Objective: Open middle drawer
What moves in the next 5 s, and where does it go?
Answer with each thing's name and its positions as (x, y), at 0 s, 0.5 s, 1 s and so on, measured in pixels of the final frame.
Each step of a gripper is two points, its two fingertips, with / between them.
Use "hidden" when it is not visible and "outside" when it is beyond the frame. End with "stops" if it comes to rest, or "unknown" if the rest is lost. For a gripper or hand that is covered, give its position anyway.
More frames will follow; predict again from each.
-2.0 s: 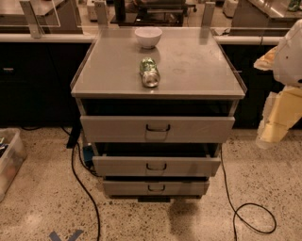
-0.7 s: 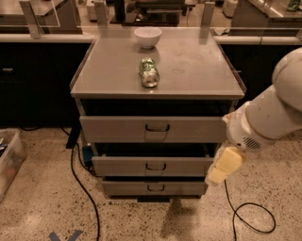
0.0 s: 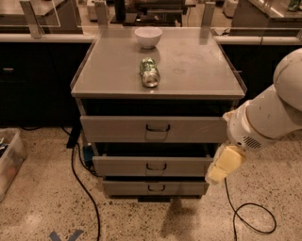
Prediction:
robot gripper: (209, 181)/(224, 115) (202, 184)/(215, 121) (199, 189)/(215, 127) (199, 183)/(225, 135) (202, 183)/(228, 145) (201, 182)/(219, 144) (200, 182)/(210, 143) (193, 186)/(203, 143) (189, 187)/(200, 145) (186, 188)/(199, 147) (184, 184)/(200, 144)

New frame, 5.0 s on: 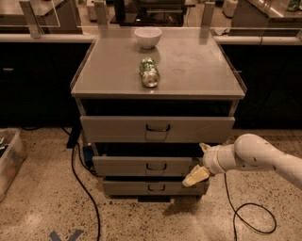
robot gripper: (184, 184)/(200, 144) (182, 187)/(196, 148) (182, 190)/(191, 153) (180, 190)/(189, 153) (176, 192)/(185, 156) (174, 190)/(185, 154) (173, 189)/(185, 153) (172, 183)/(184, 149) (173, 181)/(186, 150) (173, 185)/(185, 153) (170, 197)/(179, 161)

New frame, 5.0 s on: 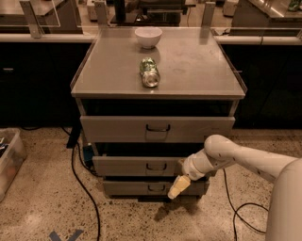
robot gripper: (170, 197)/(179, 161) (170, 195)/(179, 159) (171, 192)/(179, 156) (171, 190)/(180, 154) (173, 191)/(181, 155) (171, 183)/(180, 148) (168, 177)/(177, 144) (169, 183)/(178, 149) (170, 187)/(179, 152) (170, 191)/(179, 155) (170, 193)/(180, 156)

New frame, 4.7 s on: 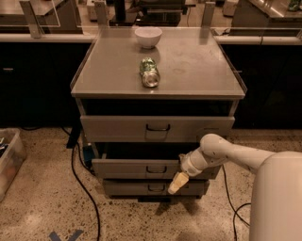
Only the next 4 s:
grey drawer with black handle: (156, 165) (156, 166) (156, 167) (157, 173) (157, 173) (157, 179) (157, 185) (157, 187) (157, 193)
robot gripper: (170, 192)/(180, 156) (170, 193)/(180, 157) (170, 194)/(179, 158) (171, 200)/(179, 164) (173, 205)/(182, 168) (176, 217)/(182, 177) (178, 229)/(182, 186) (184, 239)/(182, 196) (193, 239)/(184, 208)

